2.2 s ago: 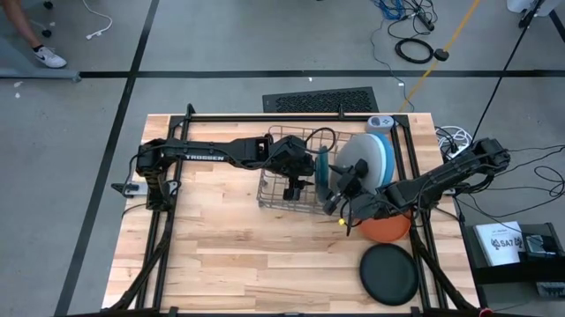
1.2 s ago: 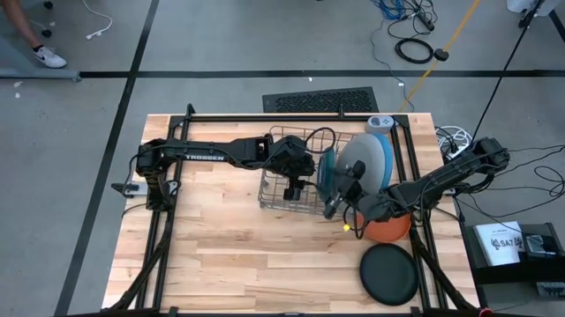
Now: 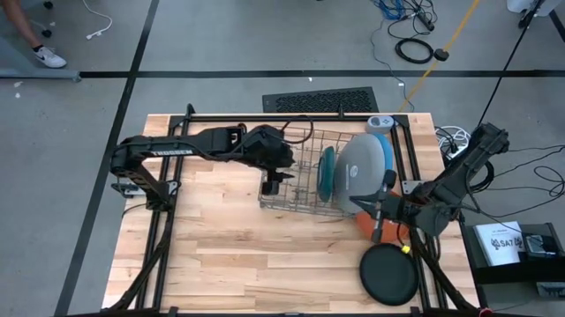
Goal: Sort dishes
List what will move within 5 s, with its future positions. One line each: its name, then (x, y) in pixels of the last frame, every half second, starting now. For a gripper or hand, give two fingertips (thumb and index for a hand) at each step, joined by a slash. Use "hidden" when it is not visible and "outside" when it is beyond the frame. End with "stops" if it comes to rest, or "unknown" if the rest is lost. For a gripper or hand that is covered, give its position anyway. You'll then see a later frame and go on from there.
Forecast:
black plate: (389, 274) (389, 274) (389, 274) (389, 274) (389, 274) (389, 274) (389, 274) (386, 268) (382, 263) (377, 261) (366, 275)
robot's left gripper: (295, 162)/(294, 176) (304, 179)/(302, 193) (318, 225)/(313, 239) (313, 243)/(309, 258) (302, 260)/(298, 275) (297, 268)/(293, 284) stops
robot's right gripper: (349, 198)/(349, 198) (359, 227)/(359, 227) (361, 232)/(361, 232) (364, 278)/(364, 278) (373, 303)/(373, 302) (363, 296)/(366, 286) (361, 280)/(367, 272) (358, 278)/(365, 271) (360, 278)/(364, 275) (359, 280)/(359, 280) (344, 286)/(344, 285)

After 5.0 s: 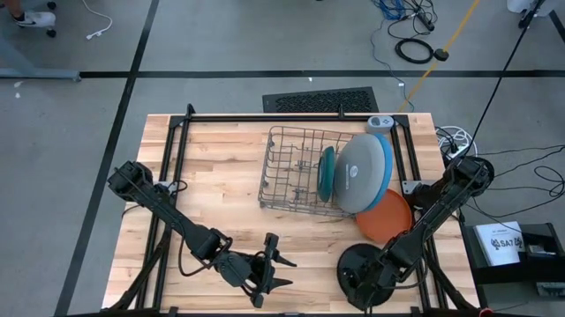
black plate: (366, 275) (364, 274) (364, 269) (360, 263) (334, 263) (309, 232) (290, 189) (289, 169) (295, 166) (300, 164) (303, 165)
robot's left gripper: (296, 267)/(292, 283) (296, 267)/(292, 283) (296, 268)/(292, 283) (296, 268)/(292, 283) (292, 274)/(287, 290) (271, 250)/(269, 269) (244, 219)/(247, 237) (239, 184)/(244, 199) (260, 171)/(262, 186) (284, 158)/(285, 172) (291, 160)/(292, 173)
robot's right gripper: (344, 286)/(344, 285) (337, 296)/(341, 282) (339, 289)/(347, 275) (343, 282)/(345, 278) (333, 290)/(333, 290) (305, 270)/(305, 270) (285, 217)/(285, 217) (271, 185)/(271, 185) (293, 180)/(293, 180) (296, 182)/(296, 182) (296, 185)/(296, 185)

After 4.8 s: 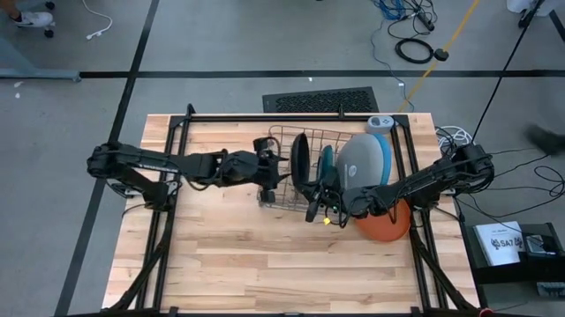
teal plate: (326, 173) (331, 169) (337, 169) stops
black plate: (300, 163) (308, 167) (307, 167) (306, 170) (305, 170) (306, 170) (307, 171) (309, 172) stops
human hand: outside outside (472, 32)/(478, 38) (416, 38)/(422, 44) (328, 45)/(334, 51) (219, 59)/(226, 65) (131, 70)/(139, 76) outside outside outside outside
robot's left gripper: (288, 159)/(290, 172) (295, 162)/(297, 175) (295, 156)/(296, 168) (291, 158)/(286, 170) (296, 159)/(289, 166) (305, 159)/(299, 165) (310, 163)/(304, 170) (310, 164)/(304, 171) (308, 163)/(303, 170) (306, 163)/(301, 170) (303, 157)/(299, 166)
robot's right gripper: (294, 182)/(294, 182) (299, 185)/(299, 185) (299, 188)/(299, 187) (298, 190)/(298, 189) (296, 191)/(296, 191) (298, 188)/(298, 188) (300, 190)/(301, 188) (297, 199)/(302, 191) (306, 193)/(311, 186) (310, 197)/(313, 191) (312, 194)/(312, 193)

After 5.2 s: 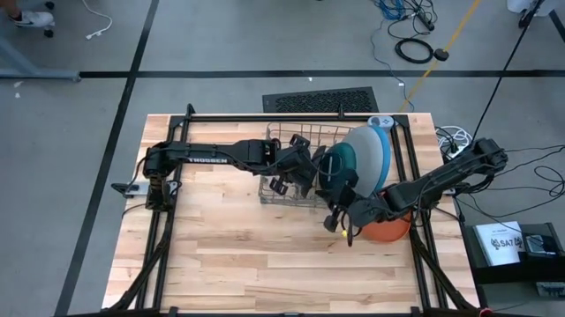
robot's right gripper: (315, 192)/(315, 192) (321, 178)/(321, 178) (320, 168)/(320, 168) (315, 160)/(315, 160) (311, 160)/(311, 160) (307, 159)/(307, 159) (305, 158)/(305, 158) (300, 161)/(300, 161) stops

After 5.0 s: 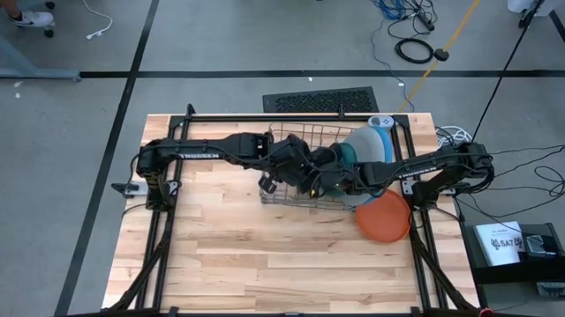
gray plate: (360, 166) (360, 166) (360, 166) (361, 166) (361, 166) (357, 171) (352, 175) stops
blue plate: (368, 165) (368, 165) (368, 165) (370, 165) (370, 165) (365, 170) (360, 175) stops
robot's left gripper: (298, 162)/(293, 169) (296, 163)/(289, 170) (300, 167)/(293, 174) (305, 166)/(299, 173) (309, 168)/(303, 175) (307, 167)/(301, 175) (306, 167)/(301, 175) (306, 165)/(301, 173) (300, 166)/(295, 174) stops
robot's right gripper: (297, 160)/(297, 160) (295, 161)/(295, 161) (299, 163)/(299, 163) (307, 166)/(307, 166) (310, 169)/(311, 168) (306, 171)/(313, 165) (307, 169)/(313, 161) (307, 167)/(312, 158) (301, 176)/(307, 163) (306, 191)/(312, 176) (310, 200)/(314, 184)

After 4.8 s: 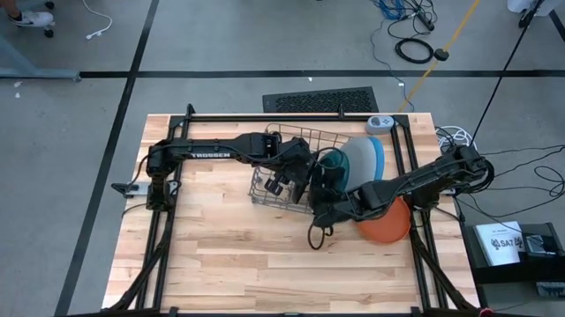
black plate: (304, 177) (305, 177) (318, 183) stops
orange plate: (382, 217) (382, 217) (382, 217) (382, 217) (382, 217) (382, 217) (382, 217) (382, 217) (364, 231) (345, 246) (330, 258)
robot's left gripper: (299, 167)/(294, 175) (297, 168)/(293, 176) (316, 166)/(315, 175) (302, 153)/(301, 164) (279, 160)/(279, 170) (268, 175)/(269, 184) (274, 183)/(275, 192) (278, 192)/(278, 201) (280, 190)/(280, 200) stops
robot's right gripper: (307, 196)/(312, 180) (320, 200)/(323, 190) (326, 198)/(326, 197) (334, 214)/(334, 214) (361, 248)/(361, 248) (380, 254)/(380, 254) (375, 260)/(383, 248) (378, 252)/(384, 241) (378, 246)/(381, 239) (375, 270)/(375, 270) (327, 283)/(327, 283)

